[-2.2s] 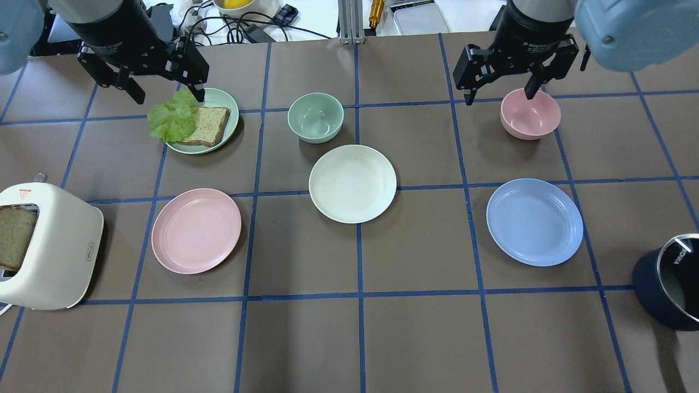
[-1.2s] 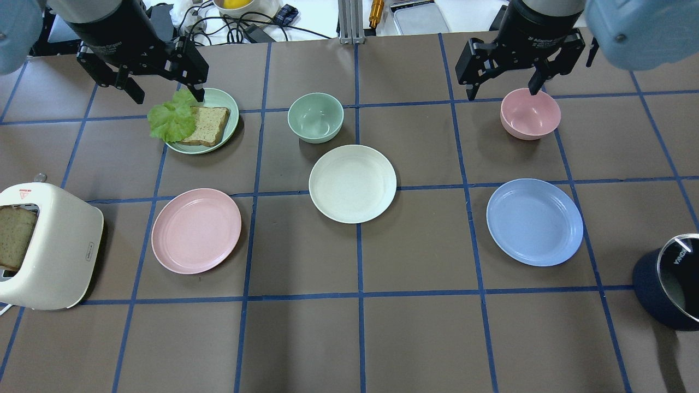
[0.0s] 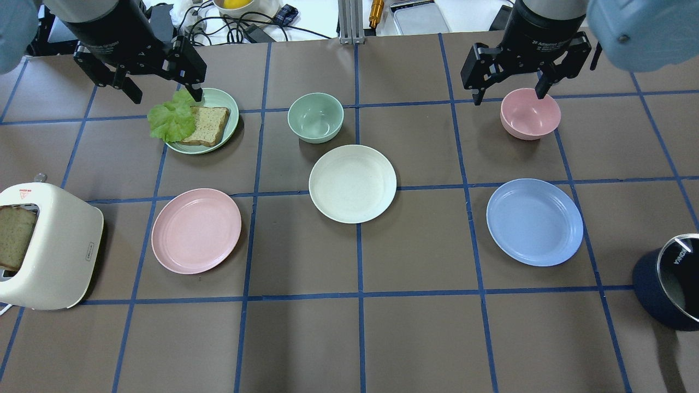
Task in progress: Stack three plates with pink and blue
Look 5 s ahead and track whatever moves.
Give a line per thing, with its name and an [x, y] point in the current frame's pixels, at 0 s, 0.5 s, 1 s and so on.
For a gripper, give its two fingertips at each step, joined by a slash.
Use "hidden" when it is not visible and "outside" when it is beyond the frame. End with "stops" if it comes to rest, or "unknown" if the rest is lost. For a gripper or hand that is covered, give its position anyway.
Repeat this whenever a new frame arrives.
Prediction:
pink plate: [197, 230] [197, 230] [197, 230] [197, 230] [197, 230] [197, 230] [197, 230] [200, 223] [210, 206] [233, 184] [268, 170]
robot's left gripper: [142, 99]/[197, 97] [142, 101]/[197, 99] [152, 118]/[205, 116] [180, 167]/[226, 165] [206, 211]/[247, 210] [217, 229]/[254, 227] [234, 229]/[244, 229] [237, 223]/[240, 223] [246, 203]/[249, 203] [267, 168]/[269, 167] [323, 146]/[325, 146]
robot's right gripper: [478, 101]/[536, 95] [497, 100]/[555, 94] [528, 109]/[582, 102] [541, 112]/[594, 105] [556, 119]/[606, 112] [566, 135]/[615, 129] [577, 159]/[623, 154] [578, 178]/[620, 173] [579, 199]/[619, 195] [578, 205]/[614, 201] [575, 209]/[608, 205]

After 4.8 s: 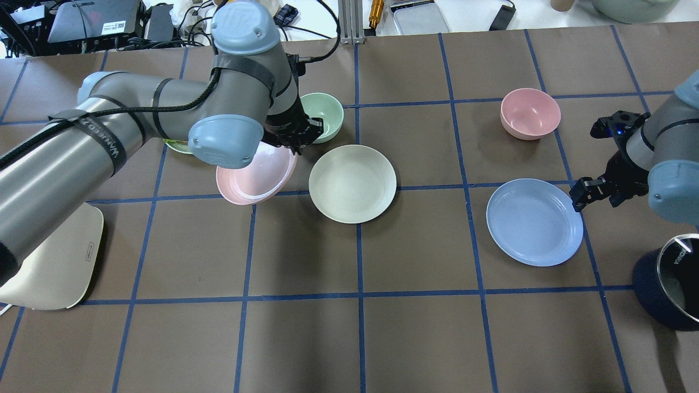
pink plate: [257, 167] [288, 174] [319, 181] [350, 188] stops
blue plate: [535, 222] [535, 222] [535, 222] [535, 222] [535, 222] [535, 222] [535, 221] [535, 221] [536, 217] [533, 208] [522, 202]
robot's left gripper: [298, 150]/[300, 150] [362, 151]/[364, 151] [387, 169]/[389, 169] [391, 176]/[393, 176] [377, 167]/[401, 166] [345, 139]/[389, 134] [259, 110]/[313, 106] [179, 111]/[237, 108] [150, 118]/[207, 113] stops
robot's right gripper: [577, 207]/[611, 203] [573, 211]/[603, 208] [571, 211]/[598, 208] [570, 211]/[593, 209] [570, 213]/[589, 212] [570, 215]/[585, 214] [570, 215]/[583, 214] [576, 214]/[578, 214] [582, 206]/[583, 206] [576, 199]/[577, 199] [562, 197]/[563, 197]

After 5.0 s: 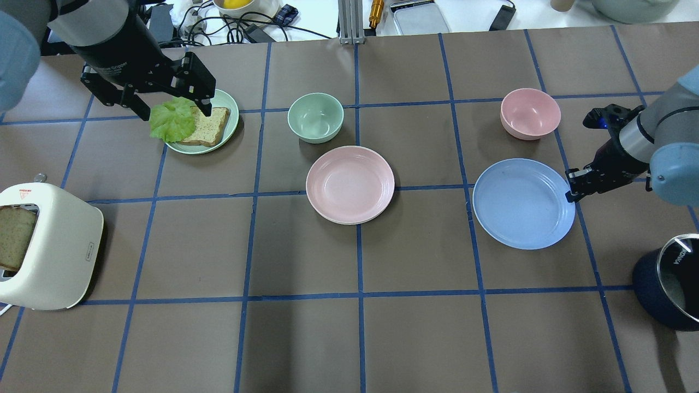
blue plate: [524, 204] [497, 185] [451, 178] [410, 175] [371, 173] [361, 173] [354, 174] [350, 176] stops
robot's right gripper: [563, 197]/[565, 197] [538, 180]/[540, 180] [496, 174]/[498, 174] [453, 165]/[455, 165] [416, 168]/[418, 168] [400, 173]/[401, 173] [396, 170]/[397, 170] [393, 173]/[395, 173] [393, 176]/[394, 176] [390, 176]/[395, 176] [382, 163]/[406, 166]

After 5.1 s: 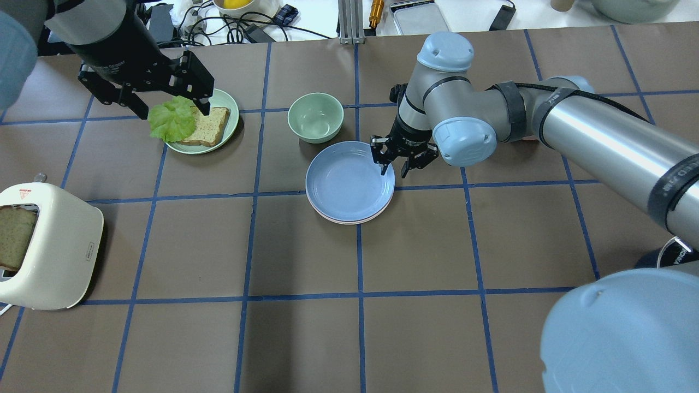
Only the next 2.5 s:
robot's right gripper: [381, 156]/[410, 161] [397, 124]/[438, 129] [436, 109]/[484, 110] [475, 129]/[530, 128] [484, 141]/[544, 140] [478, 144]/[538, 143]

